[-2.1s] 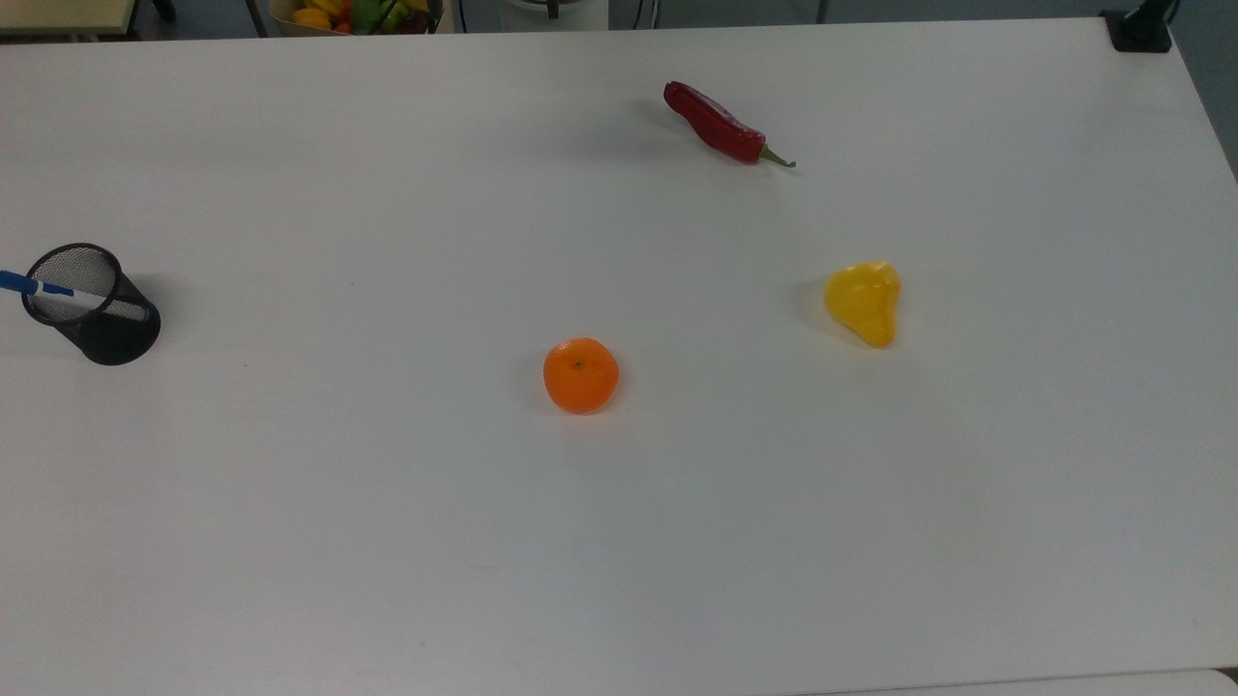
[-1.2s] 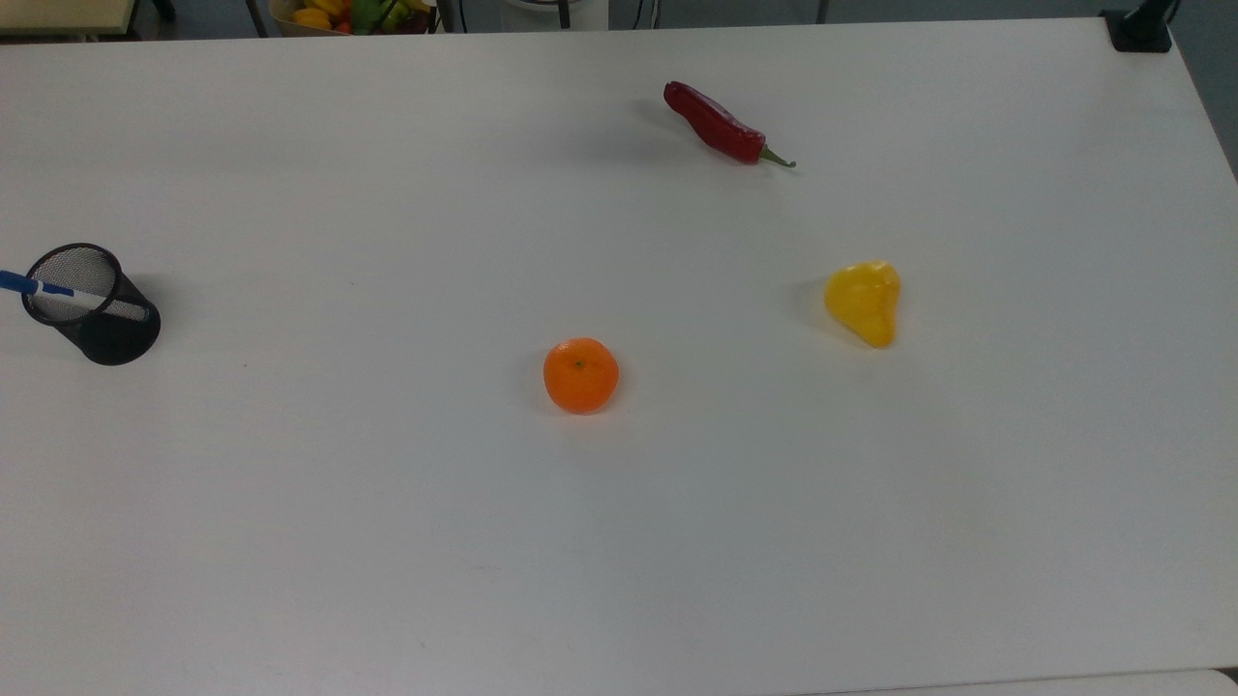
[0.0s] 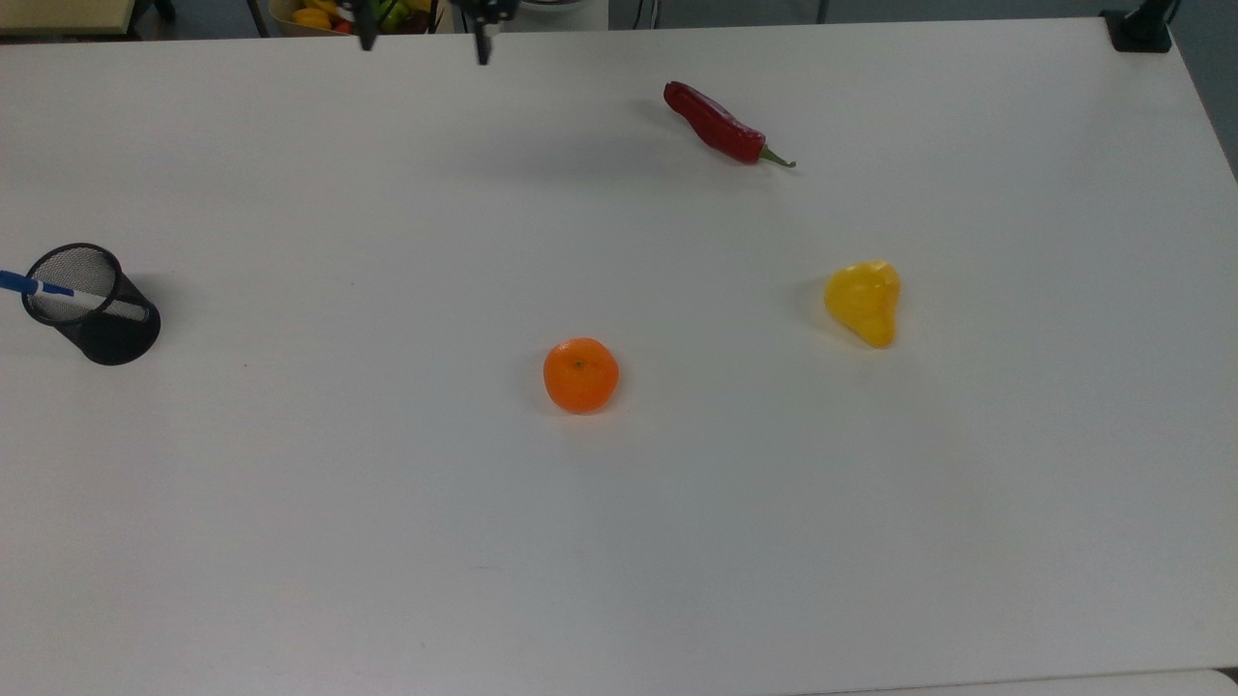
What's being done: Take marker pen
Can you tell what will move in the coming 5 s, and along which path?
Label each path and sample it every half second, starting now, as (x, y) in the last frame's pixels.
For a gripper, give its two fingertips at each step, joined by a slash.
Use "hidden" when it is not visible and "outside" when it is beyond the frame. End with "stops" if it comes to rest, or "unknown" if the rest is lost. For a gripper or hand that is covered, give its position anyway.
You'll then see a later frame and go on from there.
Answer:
blue and white marker pen: (68, 296) (68, 296) (68, 296) (68, 296) (68, 296) (68, 296) (68, 296) (68, 296) (68, 296) (58, 282) (19, 266)
gripper: (365, 45)/(470, 57) (191, 58)/(285, 101) (31, 110)/(107, 167) (1, 176)/(58, 229) outside/(25, 276) outside/(16, 280) outside/(25, 288) outside/(14, 297) outside/(16, 299) outside/(5, 292) outside

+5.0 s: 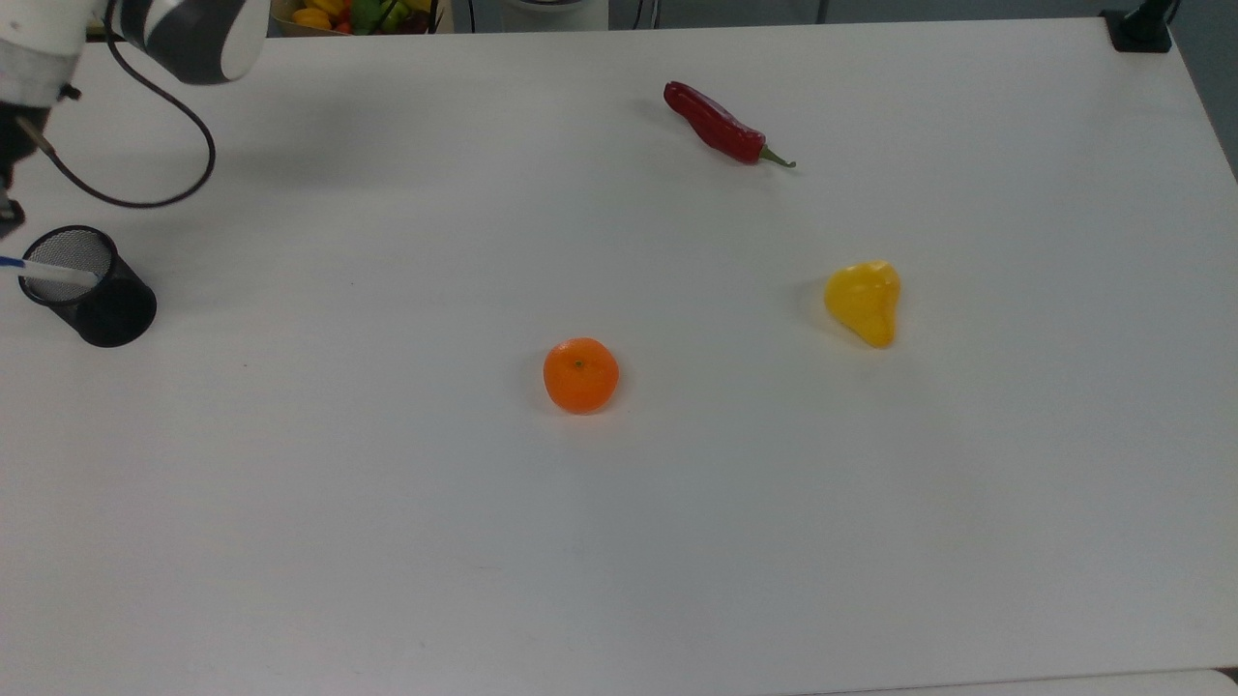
blue and white marker pen: (15, 265) (19, 214) (68, 193) (328, 238) (496, 242) (557, 254) (568, 263) (576, 273) stops
gripper: outside outside outside (261, 242)/(278, 249) (469, 272)/(486, 277) (543, 313)/(559, 317) (554, 321)/(569, 323) (559, 326)/(583, 327) (527, 311)/(610, 315) (512, 240)/(602, 249) (440, 103)/(536, 121)

